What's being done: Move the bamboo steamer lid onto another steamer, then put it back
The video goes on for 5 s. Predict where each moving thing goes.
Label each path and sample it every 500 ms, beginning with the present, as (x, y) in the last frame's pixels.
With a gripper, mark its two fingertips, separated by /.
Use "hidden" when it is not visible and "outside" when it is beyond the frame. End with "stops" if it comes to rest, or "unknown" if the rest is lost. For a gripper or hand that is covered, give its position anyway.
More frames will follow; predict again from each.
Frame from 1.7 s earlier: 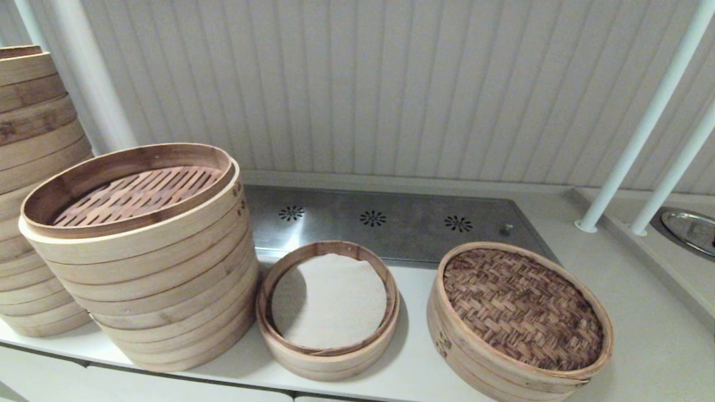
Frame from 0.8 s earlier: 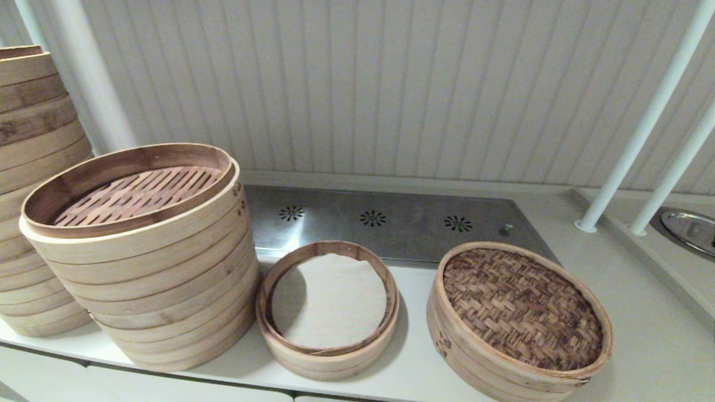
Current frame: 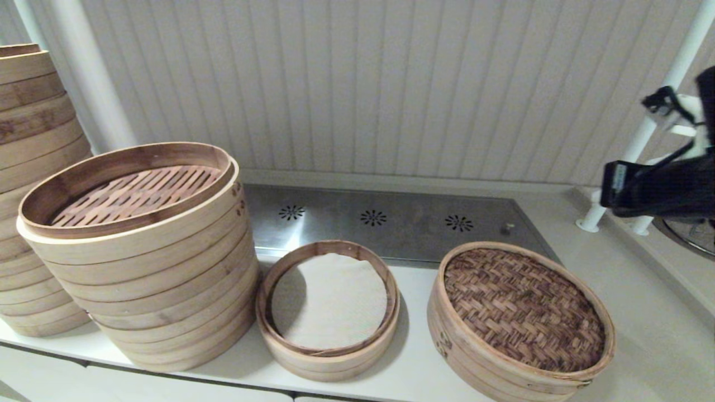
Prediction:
woven bamboo steamer lid: (524, 312) (524, 312) (524, 312) (524, 312) (524, 312) (524, 312) (524, 312) (524, 311) (524, 303) (524, 295) (509, 291)
robot's right gripper: (597, 204)/(600, 205) (525, 245)/(542, 248) (512, 254)/(561, 272) (516, 274)/(581, 299) (510, 275)/(577, 304) (506, 273)/(572, 304) (507, 277)/(556, 300) (527, 290)/(531, 291) (529, 283)/(532, 285) (531, 265)/(535, 267) (516, 257)/(519, 258)

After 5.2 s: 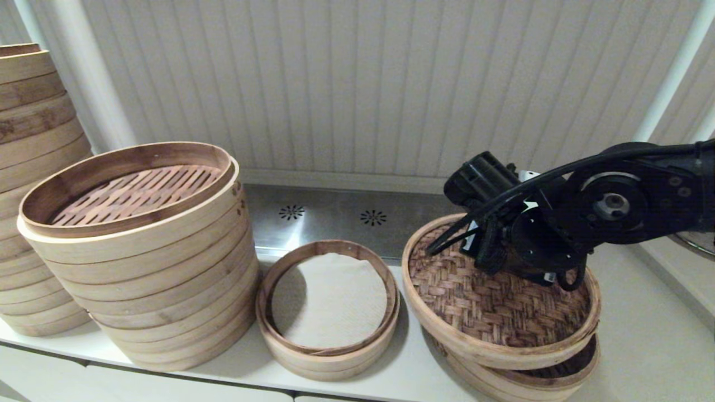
woven bamboo steamer lid: (500, 290) (459, 280) (423, 280) (393, 283) (364, 286) (348, 290) (337, 295) (330, 299) (323, 299) (325, 298) (331, 290)
robot's right gripper: (501, 255)/(504, 256) (458, 244)/(461, 245) (423, 246)/(426, 246) (387, 245)/(390, 246) (364, 248)/(367, 248) (349, 257)/(352, 257) (340, 261)/(343, 261) (334, 266)/(337, 266) (328, 265)/(330, 265) (330, 265)/(333, 265) (335, 260)/(337, 261)

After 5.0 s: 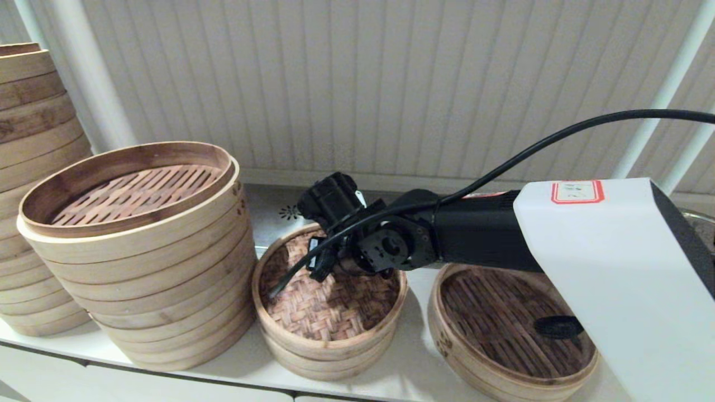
robot's right gripper: (335, 260)/(337, 261) (336, 260)/(339, 260) (334, 264)/(336, 264) (322, 256)/(354, 259) (349, 214)/(395, 218) (512, 174)/(515, 174) outside outside outside outside outside

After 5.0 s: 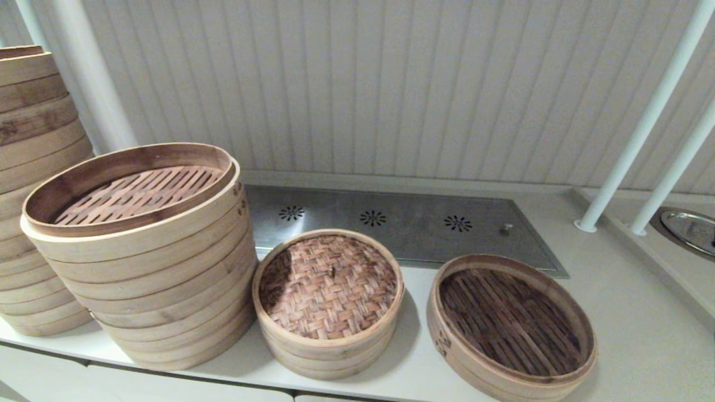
robot's right gripper: outside outside outside outside outside outside (517, 183)/(519, 183) (417, 220)/(418, 219) (369, 253)/(395, 243) (342, 260)/(383, 243) (323, 270)/(370, 249)

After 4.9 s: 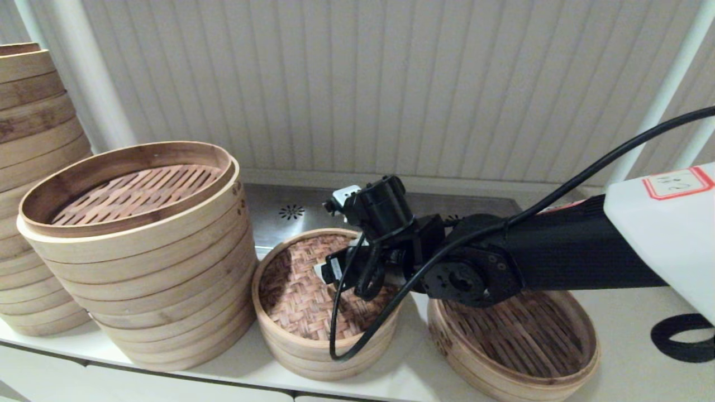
robot's right gripper: (325, 269)/(371, 248) (319, 279)/(367, 257) (316, 284)/(364, 260) (319, 282)/(353, 265) (334, 276)/(336, 275) (334, 272)/(337, 271) (334, 268)/(336, 267) (327, 274)/(344, 266) (315, 278)/(351, 260) (316, 277)/(351, 261) (334, 275)/(336, 274)

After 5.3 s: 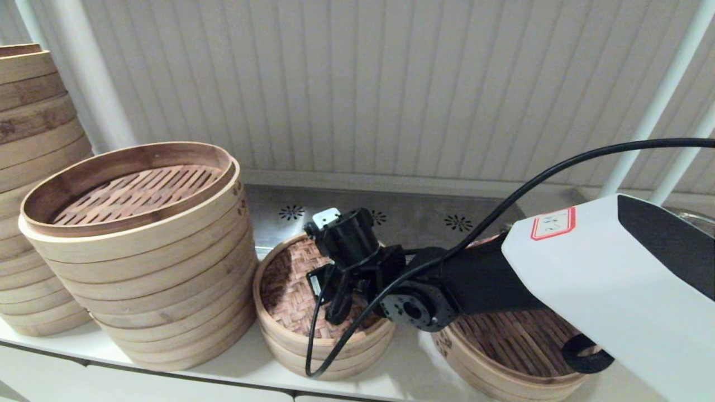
woven bamboo steamer lid: (328, 294) (329, 293) (330, 289) (336, 279) (349, 270) (397, 263) (445, 255) (485, 270) (517, 290) (520, 297) (524, 304)
robot's right gripper: (333, 276)/(335, 275) (336, 269)/(338, 268) (335, 261)/(337, 260) (337, 253)/(339, 253) (350, 243)/(352, 242) (389, 228)/(391, 227) (442, 225)/(444, 225) (493, 248)/(495, 248) (512, 268)/(514, 268) (515, 282)/(518, 282) (524, 284)/(526, 284)

